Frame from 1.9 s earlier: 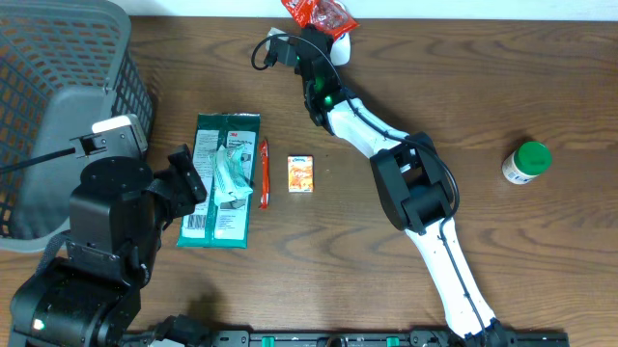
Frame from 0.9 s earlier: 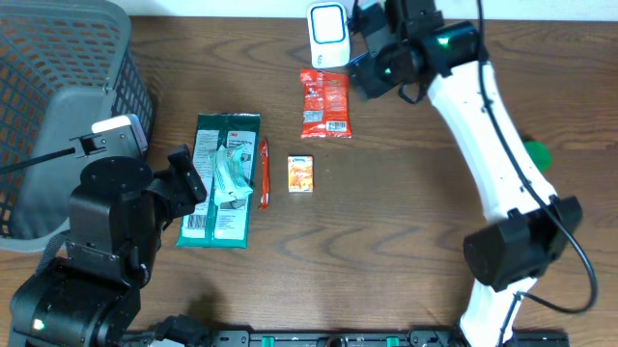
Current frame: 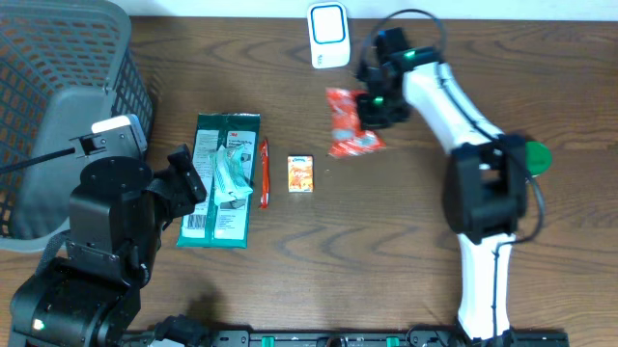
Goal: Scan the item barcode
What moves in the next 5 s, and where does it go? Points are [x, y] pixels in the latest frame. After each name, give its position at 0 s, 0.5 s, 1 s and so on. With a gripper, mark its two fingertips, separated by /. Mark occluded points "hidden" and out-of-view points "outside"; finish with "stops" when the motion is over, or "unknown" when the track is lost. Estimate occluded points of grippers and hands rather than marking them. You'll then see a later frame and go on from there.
red snack packet: [354, 122] [447, 158] [461, 162] [467, 161] [473, 161] stops
robot's right gripper: [367, 129]/[367, 129] [444, 137]/[491, 133] [417, 133]/[417, 133] [431, 147]/[438, 147] [316, 156]/[335, 153] [282, 171]/[314, 166] [271, 170]/[282, 166] [299, 171]/[301, 170] [281, 177]/[289, 174] [324, 175]/[334, 169] [321, 174]/[332, 168]

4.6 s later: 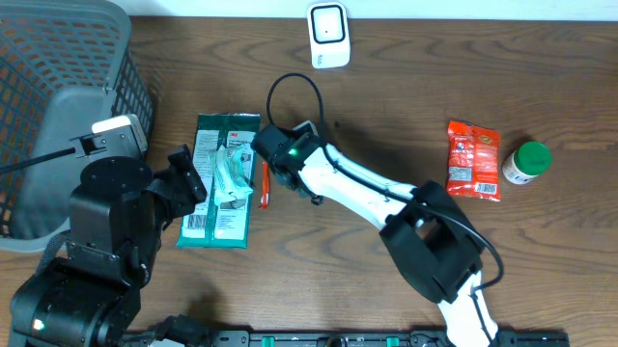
small orange tissue pack: hidden hidden [330, 166] hidden [378, 147] [353, 173] [350, 185] [358, 179] [363, 170] [367, 162] [365, 156]
robot's right gripper: [323, 173]/[337, 166] [323, 176]/[333, 171] [332, 176]/[332, 176] [354, 149]/[354, 149] [385, 144]/[385, 144] [348, 178]/[348, 178] [350, 183]/[358, 187] [366, 167]/[381, 169] [362, 181]/[362, 181] [376, 158]/[376, 158] [376, 155]/[376, 155]

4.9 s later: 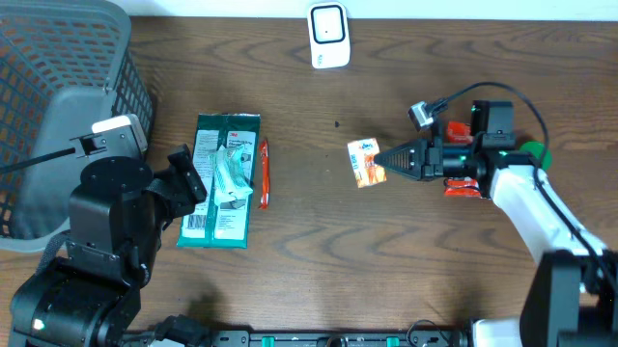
small orange tissue pack: [366, 163] [362, 115] [326, 126] [316, 137] [316, 137] [318, 132] [321, 126] hidden hidden [326, 21] [326, 21]
robot's right gripper: [375, 158]/[375, 158] [374, 145]/[374, 145] [360, 27]/[360, 27] [321, 104]/[332, 100] [314, 125]/[326, 119] [318, 133]/[318, 133] [330, 96]/[330, 96] [346, 22]/[346, 22] [340, 13]/[340, 13] [330, 21]/[330, 21] [326, 14]/[326, 14]

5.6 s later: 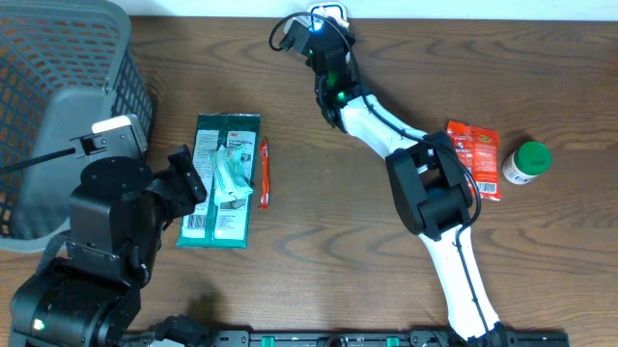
small orange tissue pack: [326, 21] hidden [322, 75] [325, 120] [379, 144] [418, 160] [429, 162] stops
thin red stick sachet: [264, 173] [264, 173] [264, 173] [264, 173] [264, 173] [264, 173] [264, 173] [264, 173] [264, 173] [265, 173] [285, 167]
robot's right gripper: [329, 22]/[329, 22] [335, 22]/[335, 22] [321, 88]/[321, 88] [332, 120]/[332, 120] [381, 141]/[381, 141] [430, 157]/[430, 157] [401, 134]/[444, 131] [290, 132]/[321, 127] [265, 169]/[288, 165] [258, 176]/[275, 173] [274, 177]/[274, 177]

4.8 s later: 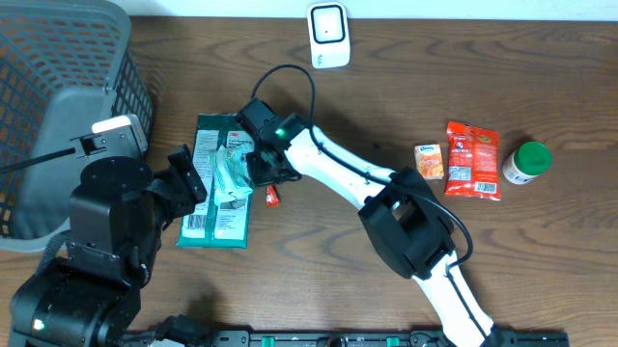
thin red stick sachet: [267, 173] [310, 159] [342, 154] [353, 159] [356, 168] [356, 168] [354, 170] [351, 172] [359, 173] [357, 160] [322, 170]
robot's right gripper: [266, 178]/[266, 178] [305, 158]/[305, 158] [360, 152]/[360, 152] [351, 171]/[357, 166] [329, 172]/[342, 164] [355, 145]/[372, 141] [349, 170]/[355, 168] [349, 182]/[359, 178] [367, 189]/[367, 189] [376, 174]/[376, 174] [348, 173]/[348, 173]

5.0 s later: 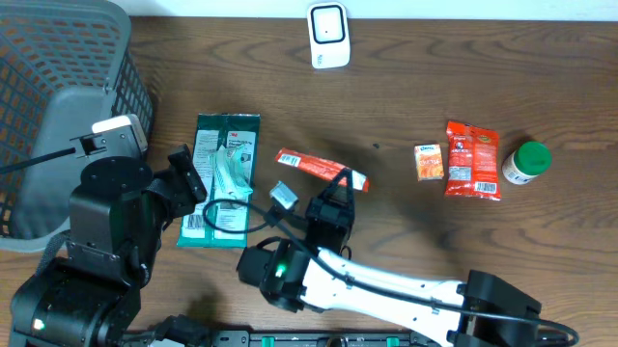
thin red stick sachet: [322, 170] [368, 157] [370, 148] [362, 96] [375, 34] [342, 5] [339, 45] [326, 48] [347, 45] [400, 75] [456, 154]
robot's right gripper: [348, 173]/[348, 173] [395, 167]/[395, 167] [395, 161]/[395, 161] [375, 118]/[375, 118] [367, 45]/[367, 45] [337, 16]/[337, 16] [331, 59]/[331, 59] [320, 64]/[320, 64] [332, 41]/[332, 41] [417, 113]/[417, 113] [454, 167]/[489, 166]

